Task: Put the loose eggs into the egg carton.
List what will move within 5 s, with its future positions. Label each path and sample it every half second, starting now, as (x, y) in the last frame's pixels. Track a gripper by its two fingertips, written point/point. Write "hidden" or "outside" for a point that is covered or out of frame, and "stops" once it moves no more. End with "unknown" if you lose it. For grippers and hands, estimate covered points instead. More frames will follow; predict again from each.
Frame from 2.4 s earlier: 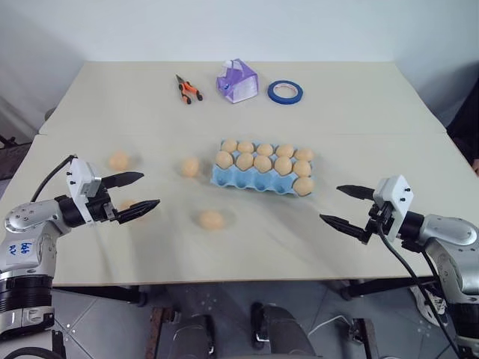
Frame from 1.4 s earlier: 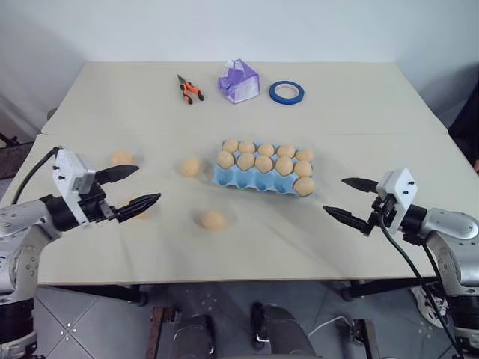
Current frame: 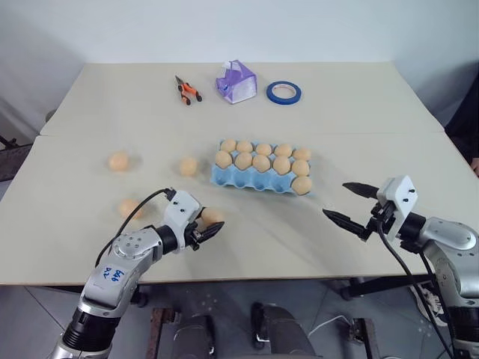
brown egg: (212, 218) (240, 194) (274, 166) (282, 178) (281, 182) stops
brown egg: (131, 209) (131, 209) (131, 209) (131, 209) (131, 209) (131, 209) (131, 209) (132, 204) (134, 190) (162, 167) (240, 165)
left gripper: (206, 209)/(225, 222) (234, 185)/(253, 199) (267, 158)/(287, 173) (280, 156)/(301, 175) (240, 180)/(259, 202) (169, 189)/(192, 207) (103, 197)/(132, 208) (97, 193)/(125, 202) (126, 179)/(146, 189) (172, 156)/(186, 169) (252, 156)/(261, 173)
right gripper: (342, 185)/(323, 210) (346, 187)/(325, 212) (351, 189)/(328, 214) (353, 189)/(329, 213) (351, 184)/(328, 208) (346, 181)/(324, 206) (341, 177)/(320, 203) (337, 175)/(317, 201) (340, 176)/(320, 201) (341, 177)/(321, 202) (342, 183)/(320, 208)

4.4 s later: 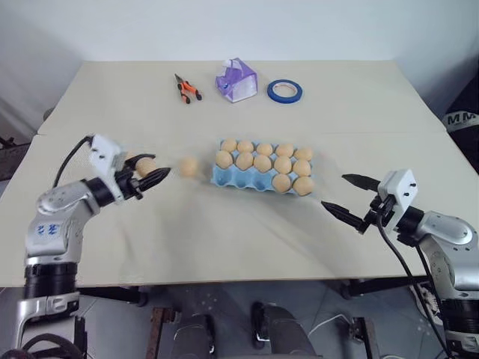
brown egg: (146, 168) (225, 166) (255, 178) (253, 201) (231, 205) (220, 201) (217, 208) (204, 218) (195, 224) (194, 204) (222, 177)
left gripper: (156, 156)/(171, 168) (236, 156)/(246, 172) (262, 153)/(274, 174) (256, 146)/(269, 170) (213, 145)/(229, 170) (169, 165)/(188, 187) (180, 183)/(198, 207) (199, 198)/(214, 222) (211, 210)/(222, 229) (214, 192)/(222, 205) (243, 166)/(250, 179)
right gripper: (341, 176)/(321, 201) (342, 182)/(320, 207) (347, 185)/(324, 209) (344, 187)/(320, 212) (335, 190)/(312, 215) (327, 187)/(307, 212) (328, 185)/(307, 210) (332, 187)/(311, 212) (335, 187)/(314, 211) (336, 183)/(314, 208) (337, 183)/(314, 207)

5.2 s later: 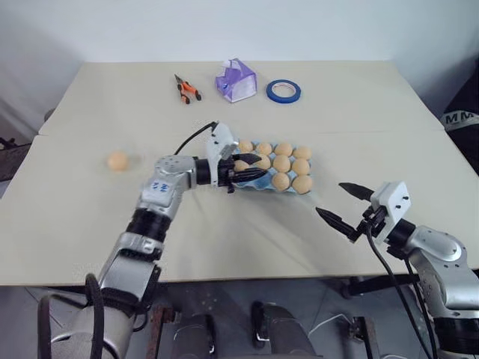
brown egg: (239, 168) (254, 169) (259, 178) (258, 179) (258, 179) (258, 179) (258, 179) (258, 179) (259, 179) stops
brown egg: hidden hidden (189, 167) (189, 167) (189, 167) (189, 167) (189, 167) (189, 166) (200, 159) (233, 157) (242, 174)
left gripper: (262, 159)/(268, 171) (274, 157)/(282, 170) (272, 145)/(286, 167) (242, 111)/(258, 139) (139, 162)/(162, 181) (88, 207)/(115, 220) (158, 149)/(182, 162) (182, 152)/(203, 163) (195, 151)/(214, 162) (230, 143)/(247, 162) (230, 140)/(245, 163)
right gripper: (338, 184)/(315, 207) (342, 189)/(317, 212) (344, 185)/(318, 209) (345, 181)/(320, 205) (335, 177)/(313, 202) (336, 174)/(315, 198) (335, 175)/(313, 199) (339, 177)/(316, 201) (340, 177)/(317, 201) (341, 179)/(318, 203) (340, 181)/(317, 206)

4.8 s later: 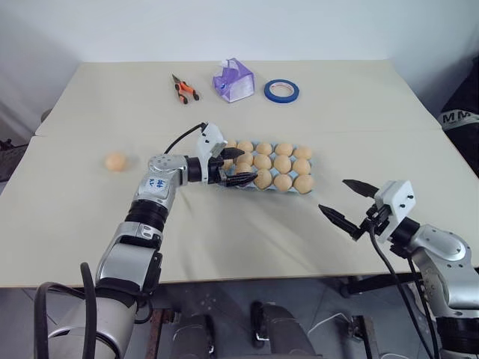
brown egg: (118, 162) hidden (118, 162) (118, 162) (116, 162) (120, 162) (138, 156) (187, 151) (218, 164) (222, 173) (222, 173)
left gripper: (245, 153)/(258, 175) (207, 120)/(226, 145) (103, 149)/(134, 160) (56, 174)/(92, 176) (84, 158)/(114, 161) (111, 150)/(136, 153) (132, 147)/(153, 152) (185, 141)/(201, 150) (220, 152)/(233, 169) (217, 144)/(231, 165) (190, 144)/(204, 167)
right gripper: (342, 181)/(318, 205) (338, 182)/(316, 207) (324, 189)/(309, 218) (316, 190)/(305, 221) (316, 192)/(306, 221) (319, 194)/(307, 223) (321, 193)/(308, 222) (323, 194)/(309, 222) (325, 195)/(310, 223) (326, 195)/(310, 223) (327, 189)/(311, 218)

